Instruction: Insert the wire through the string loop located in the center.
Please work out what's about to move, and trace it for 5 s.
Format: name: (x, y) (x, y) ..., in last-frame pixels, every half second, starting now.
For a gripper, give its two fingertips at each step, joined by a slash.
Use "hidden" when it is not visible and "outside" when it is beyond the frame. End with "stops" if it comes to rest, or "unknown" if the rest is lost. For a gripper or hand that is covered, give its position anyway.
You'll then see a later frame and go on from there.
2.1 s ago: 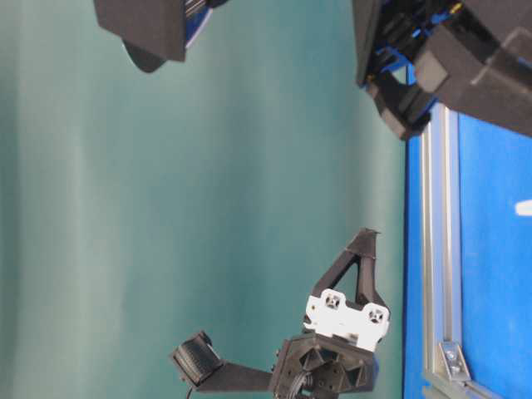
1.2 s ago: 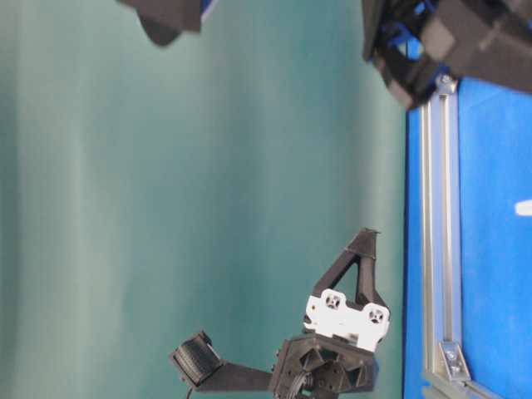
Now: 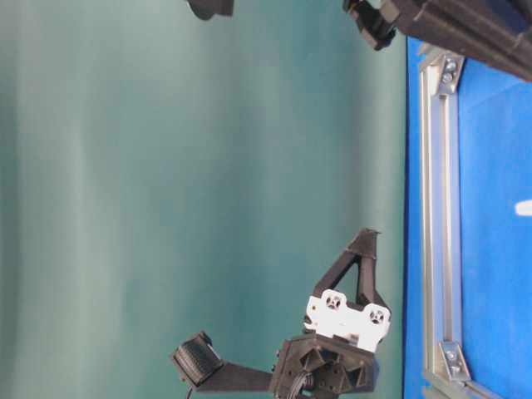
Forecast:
left gripper: (377, 231)/(370, 229) (377, 231)/(370, 229) (377, 231)/(370, 229) (377, 231)/(370, 229) (377, 231)/(370, 229) (377, 231)/(370, 229) (377, 230)/(371, 229) (378, 230)/(371, 229) (393, 235)/(385, 233) (440, 237)/(430, 233) (493, 246)/(481, 241)

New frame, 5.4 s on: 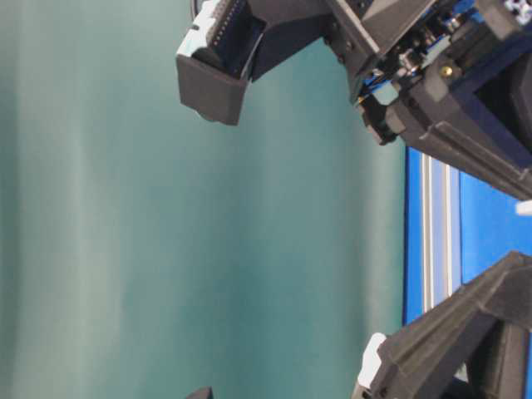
left gripper: (530, 259)/(519, 254) (530, 264)/(492, 234) (530, 264)/(496, 231) outside outside outside outside outside outside outside outside

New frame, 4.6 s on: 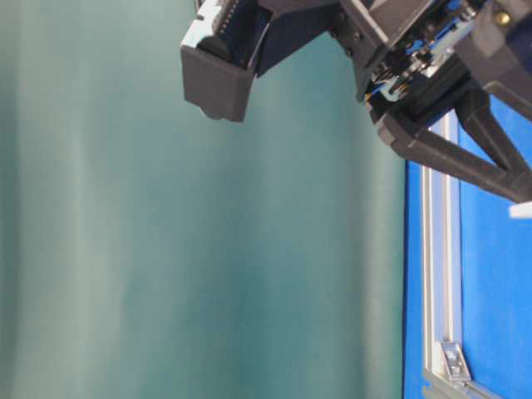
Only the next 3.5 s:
right gripper: outside outside outside outside (460, 184)/(528, 150) (422, 178)/(480, 141) (402, 175)/(455, 136) (402, 175)/(455, 136)

